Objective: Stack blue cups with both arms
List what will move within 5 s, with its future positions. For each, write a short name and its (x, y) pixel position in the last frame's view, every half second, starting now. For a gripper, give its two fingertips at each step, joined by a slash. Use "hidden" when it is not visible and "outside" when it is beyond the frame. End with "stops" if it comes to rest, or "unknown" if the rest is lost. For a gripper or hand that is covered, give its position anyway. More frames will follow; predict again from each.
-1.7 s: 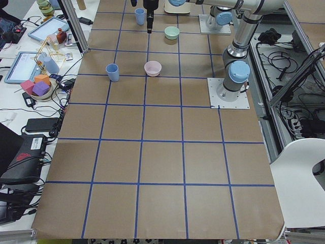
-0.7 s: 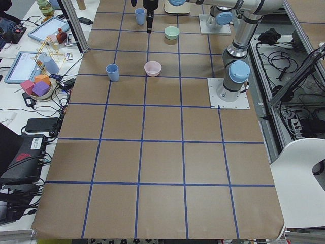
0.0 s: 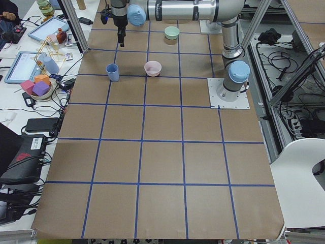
blue cup: (113, 73) (113, 73) (113, 73) (117, 68) (127, 56) (136, 45) (142, 44) (146, 45) stops
right gripper: (122, 47)/(122, 44) (118, 57)/(118, 53) (114, 66)/(114, 63) (115, 66)/(116, 63) (125, 54)/(126, 51) (135, 41)/(135, 39) (139, 40)/(138, 37) (142, 40)/(140, 37) (141, 35)/(139, 32) (136, 25)/(136, 22) (139, 25)/(138, 23)

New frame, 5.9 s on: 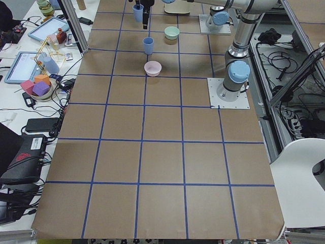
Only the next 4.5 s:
blue cup: (138, 13) (143, 23) (147, 29) (148, 33) (148, 37) (148, 40) stops
left gripper: (138, 9)/(138, 7) (143, 18)/(143, 16) (146, 25)/(146, 23) (147, 28)/(147, 26) (146, 28)/(146, 26) (145, 28)/(145, 25) (146, 22)/(146, 20) (146, 19)/(146, 16) outside outside

